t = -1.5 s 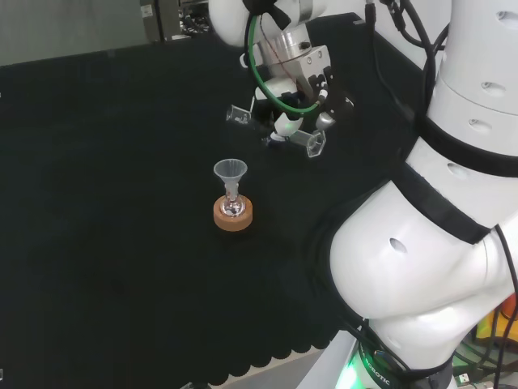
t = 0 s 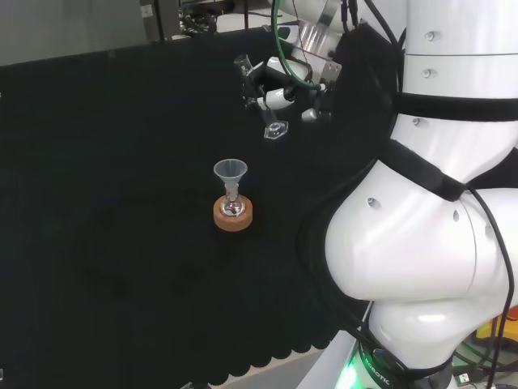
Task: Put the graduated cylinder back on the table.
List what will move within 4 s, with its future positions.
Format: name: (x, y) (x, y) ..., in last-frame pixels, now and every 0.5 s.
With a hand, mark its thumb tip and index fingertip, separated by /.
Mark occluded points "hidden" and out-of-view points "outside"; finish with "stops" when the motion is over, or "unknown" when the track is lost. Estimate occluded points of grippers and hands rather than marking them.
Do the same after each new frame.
clear graduated cylinder: (259, 96) (254, 96) (249, 98) (247, 102) (251, 105) (257, 107) (261, 108) stops
robot hand: (248, 103)/(245, 92) (244, 101)/(241, 90) (240, 103)/(237, 92) (238, 108)/(235, 95) (241, 110)/(237, 95) (248, 111)/(241, 93) (253, 112)/(243, 89) (258, 104)/(248, 75) (274, 83)/(265, 51)

